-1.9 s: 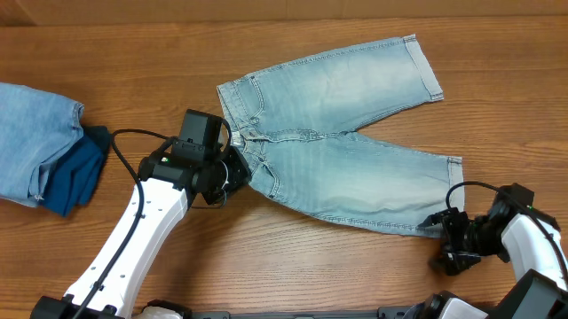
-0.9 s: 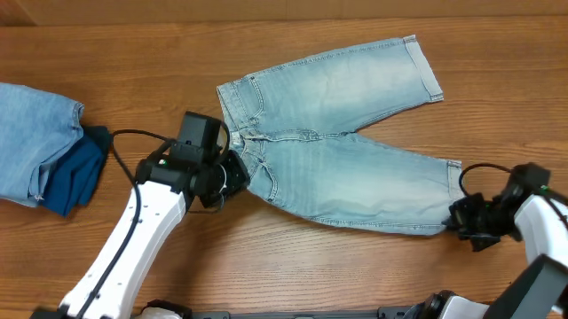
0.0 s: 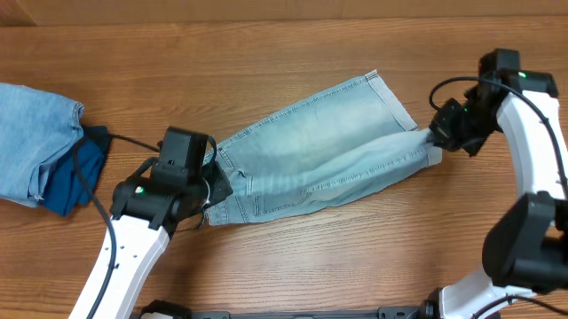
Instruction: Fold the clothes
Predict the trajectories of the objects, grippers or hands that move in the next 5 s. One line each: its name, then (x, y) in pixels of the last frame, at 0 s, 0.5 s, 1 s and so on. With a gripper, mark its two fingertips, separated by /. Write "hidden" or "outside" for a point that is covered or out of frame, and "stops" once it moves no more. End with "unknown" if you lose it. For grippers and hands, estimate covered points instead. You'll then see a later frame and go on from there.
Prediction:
light blue denim shorts: (318, 158) (309, 149) (306, 147) (306, 147) (306, 147) (306, 146) (306, 146) (303, 141) (324, 145) (346, 152) (346, 152)
robot's left gripper: (216, 188)/(219, 187) (205, 164)/(215, 160) (181, 162)/(215, 149) (237, 162)/(238, 163) (240, 176)/(240, 176) (240, 175)/(240, 175) (240, 175)/(241, 175) (240, 174)/(241, 175) (241, 175)/(241, 175) (255, 137)/(259, 139) (289, 132)/(295, 136)
robot's right gripper: (431, 141)/(431, 142) (404, 91)/(405, 92) (378, 75)/(397, 91) (389, 108)/(390, 109) (374, 110)/(374, 110) (366, 87)/(366, 87) (372, 93)/(389, 102) (343, 49)/(351, 54) (367, 91)/(375, 96) (439, 149)/(439, 149) (417, 114)/(427, 120)

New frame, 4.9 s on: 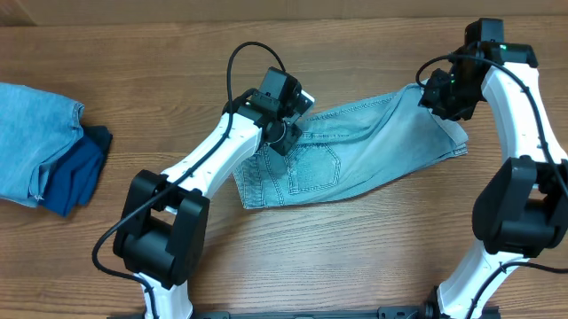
light blue denim shorts: (346, 152) (345, 154) (344, 155) (346, 156) (349, 158) (351, 159) (354, 161) (357, 161) stops
robot's left gripper: (282, 131)/(289, 136) (266, 128)/(270, 129) (292, 95)/(298, 99) (342, 132)/(344, 135) (310, 88)/(313, 91) (353, 131)/(353, 131) (318, 72)/(319, 73) (371, 135)/(371, 135) (360, 132)/(360, 132) (304, 137)/(312, 141) (280, 183)/(280, 183)
robot's right gripper: (420, 105)/(431, 111) (431, 165)/(434, 168) (444, 132)/(452, 139) (385, 166)/(389, 169) (388, 184)/(390, 186) (390, 186)/(391, 187) (394, 171)/(404, 177) (439, 172)/(440, 172) (457, 191)/(457, 191) (444, 112)/(444, 112) (433, 132)/(433, 132)

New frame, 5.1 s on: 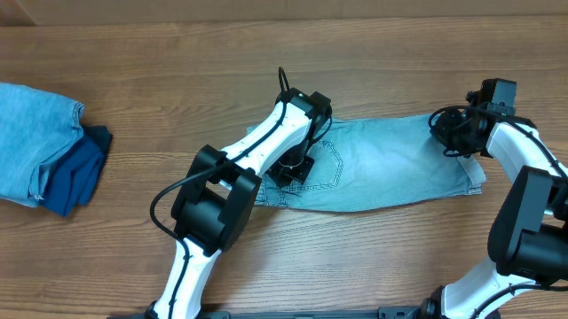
light blue denim shorts: (359, 163) (351, 165) (351, 166) (349, 166) (348, 166) (348, 166) (348, 166) (348, 166) (353, 166) (259, 126) (251, 111)
robot's left gripper: (280, 186)/(281, 186) (274, 195)/(274, 195) (277, 164)/(285, 168) (272, 134)/(272, 134) (257, 131)/(259, 132) (179, 71)/(203, 72) (210, 140)/(234, 143) (219, 186)/(248, 176) (253, 181)/(266, 173) (183, 123)/(185, 123) (238, 96)/(239, 96)
robot's right gripper: (434, 132)/(434, 132) (438, 122)/(438, 122) (475, 120)/(475, 120) (407, 170)/(407, 170) (413, 190)/(413, 190) (411, 128)/(434, 140) (418, 136)/(444, 157) (415, 139)/(442, 158) stops

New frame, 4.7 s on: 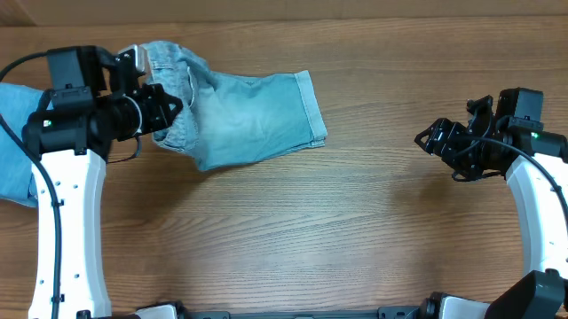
light blue denim shorts: (228, 113) (262, 109) (280, 105) (285, 103) (287, 102) (272, 97) (141, 59) (10, 22) (8, 56) (16, 95) (21, 125)
robot's left gripper: (178, 105)/(179, 105) (265, 84)/(266, 84) (300, 92)/(301, 92) (289, 81)/(324, 78) (223, 113)/(249, 97) (261, 106)/(261, 105) (122, 11)/(123, 10) outside (5, 58)/(5, 57) outside outside
robot's right gripper: (416, 139)/(441, 157) (412, 142)/(436, 160) (403, 145)/(427, 162) (402, 149)/(426, 166) (402, 151)/(426, 168) (402, 154)/(426, 171) (402, 156)/(426, 173) (401, 165)/(424, 181) (401, 172)/(424, 188) stops

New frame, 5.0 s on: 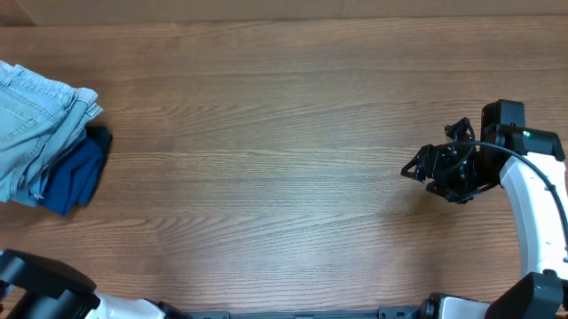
light blue denim shorts: (21, 127) (26, 136) stops
robot's left gripper: outside outside (37, 137)/(39, 134) (54, 159)/(89, 141) (85, 163)/(140, 145) (85, 163)/(140, 145) (85, 164)/(140, 145) (85, 163)/(140, 145) (87, 162)/(142, 146) (135, 151)/(190, 160) (165, 191)/(212, 201)
robot's right gripper: (402, 173)/(426, 188) (404, 174)/(429, 188) (404, 179)/(429, 194) (407, 134)/(439, 151) (407, 131)/(439, 149) (449, 98)/(498, 95) (416, 202)/(461, 205) (402, 210)/(442, 211) stops

